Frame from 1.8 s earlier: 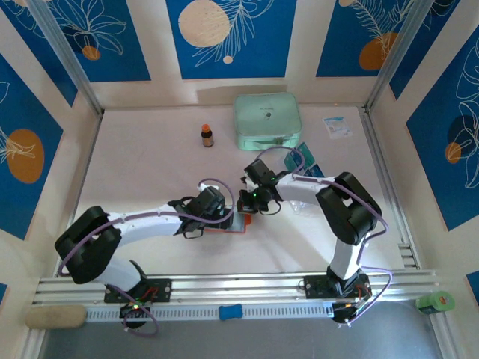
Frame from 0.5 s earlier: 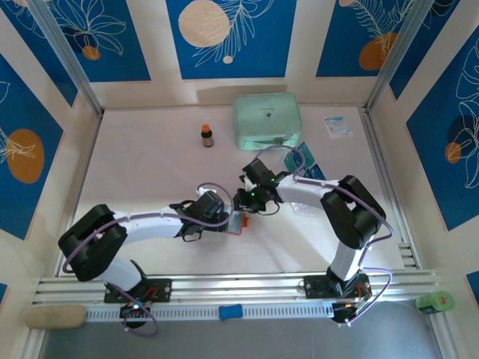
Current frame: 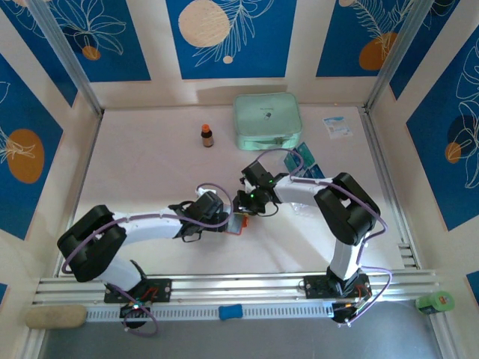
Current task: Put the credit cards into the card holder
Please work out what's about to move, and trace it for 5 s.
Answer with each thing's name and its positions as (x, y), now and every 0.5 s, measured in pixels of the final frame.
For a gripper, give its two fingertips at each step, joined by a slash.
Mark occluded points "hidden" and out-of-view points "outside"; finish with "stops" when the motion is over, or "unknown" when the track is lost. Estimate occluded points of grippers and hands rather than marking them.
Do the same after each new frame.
red card holder: (222, 221) (222, 219) (221, 219) (221, 219) (221, 218) (221, 218) (221, 218) (221, 218) (221, 218) (224, 217) (231, 214)
robot's left gripper: (200, 217)/(222, 220) (200, 217)/(222, 220) (200, 217)/(222, 220) (198, 211)/(223, 213) (185, 200)/(212, 200) (176, 197)/(203, 196) (174, 202)/(201, 201) (180, 206)/(206, 206) (185, 205)/(211, 206) stops
robot's right gripper: (235, 211)/(240, 212) (232, 209)/(237, 210) (230, 206)/(233, 208) (228, 207)/(233, 209) (219, 207)/(230, 211) (204, 200)/(216, 204) (205, 201)/(216, 206) (223, 192)/(235, 196) (241, 214)/(256, 214) (253, 215)/(253, 215) (261, 213)/(262, 213)

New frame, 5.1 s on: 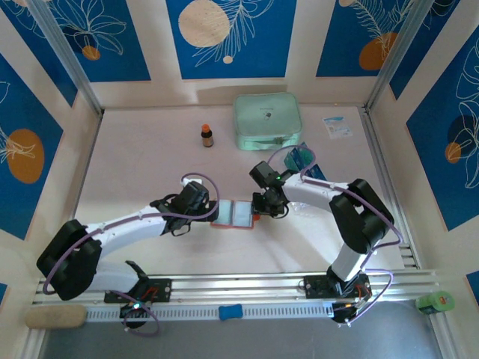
blue credit card: (292, 163) (292, 163) (292, 163) (292, 163) (292, 163) (292, 163) (295, 165) (298, 165) (281, 178) (258, 196) (245, 203)
robot's left gripper: (186, 206)/(212, 207) (186, 207)/(212, 208) (187, 207)/(213, 208) (187, 207)/(213, 208) (187, 207)/(213, 208) (188, 207)/(213, 208) (188, 207)/(214, 208) (189, 205)/(215, 206) (195, 198)/(221, 203) (193, 202)/(218, 208) (189, 207)/(214, 212)
robot's right gripper: (258, 212)/(266, 212) (271, 180)/(282, 182) (306, 172)/(316, 172) (311, 173)/(319, 173) (311, 177)/(317, 177) (311, 178)/(316, 178) (311, 178)/(313, 177) (312, 175)/(313, 175) (300, 162)/(300, 162) (261, 199)/(261, 199) (249, 200)/(250, 200)

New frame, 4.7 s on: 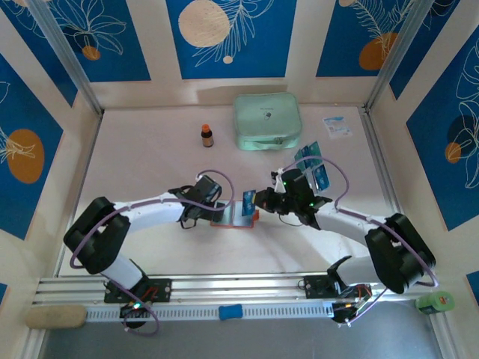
blue credit card: (249, 203) (242, 204) (235, 205) (234, 205) (232, 207) (232, 209) (232, 212) (230, 212) (228, 213) stops
robot's right gripper: (254, 199)/(255, 199) (247, 203)/(247, 203) (239, 201)/(240, 201) (239, 201)/(239, 201) (237, 203)/(237, 203) (236, 204)/(236, 204) (237, 208)/(237, 208) (237, 210)/(237, 210) (238, 211)/(238, 211) (232, 211)/(233, 211) (235, 207)/(240, 208)

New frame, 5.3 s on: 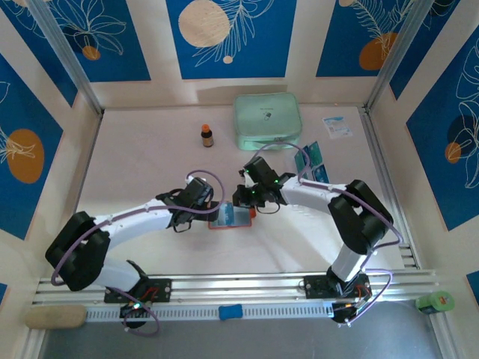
robot's left gripper: (185, 205)/(211, 208) (179, 214)/(205, 217) (180, 215)/(205, 218) (178, 214)/(204, 215) (174, 215)/(200, 216) (176, 216)/(202, 217) (176, 216)/(202, 217) (175, 213)/(201, 213) (173, 213)/(199, 214) (175, 210)/(201, 210) (180, 204)/(207, 204)
robot's right gripper: (235, 203)/(236, 203) (232, 210)/(232, 210) (225, 211)/(225, 211) (227, 206)/(228, 206) (231, 213)/(231, 213) (229, 216)/(229, 216) (226, 217)/(226, 217) (226, 216)/(227, 216) (227, 212)/(227, 212) (237, 202)/(238, 202) (245, 196)/(245, 196)

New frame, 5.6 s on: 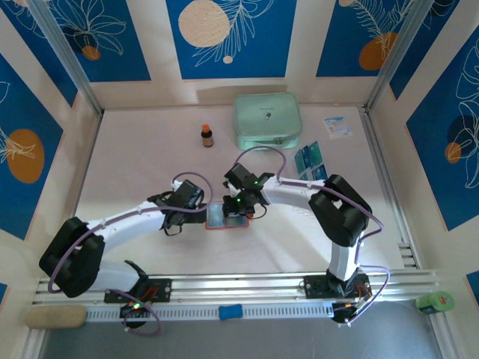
robot's left gripper: (172, 212)/(198, 212) (170, 212)/(196, 212) (169, 212)/(196, 211) (173, 211)/(200, 210) (191, 207)/(217, 208) (197, 211)/(222, 212) (198, 211)/(223, 213) (198, 213)/(224, 215) stops
robot's right gripper: (228, 215)/(228, 215) (225, 215)/(226, 215) (224, 216)/(224, 216) (234, 199)/(234, 199) (243, 198)/(243, 198) (242, 202)/(242, 202) (238, 207)/(238, 207) (237, 208)/(237, 208) (237, 205)/(237, 205) (236, 207)/(241, 207) (235, 208)/(238, 208)

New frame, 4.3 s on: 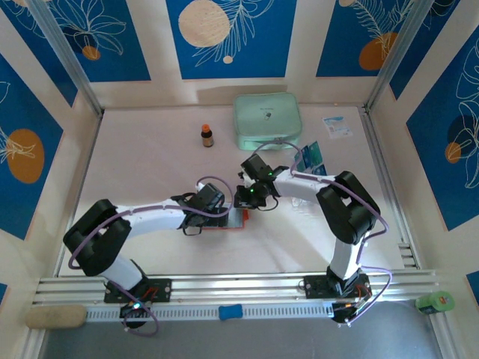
robot's left gripper: (199, 215)/(222, 217) (199, 215)/(222, 217) (199, 214)/(222, 216) (191, 206)/(217, 208) (176, 201)/(203, 201) (175, 205)/(202, 205) (181, 210)/(207, 210) (179, 215)/(204, 216) (176, 217)/(202, 217) (179, 210)/(205, 210) (184, 207)/(210, 207)
robot's right gripper: (237, 206)/(240, 206) (235, 208)/(240, 209) (233, 208)/(237, 209) (224, 203)/(234, 205) (204, 197)/(215, 199) (200, 201)/(211, 203) (200, 200)/(210, 203) (214, 192)/(224, 196) (241, 208)/(254, 208) (246, 212)/(252, 212) (253, 209)/(253, 209)

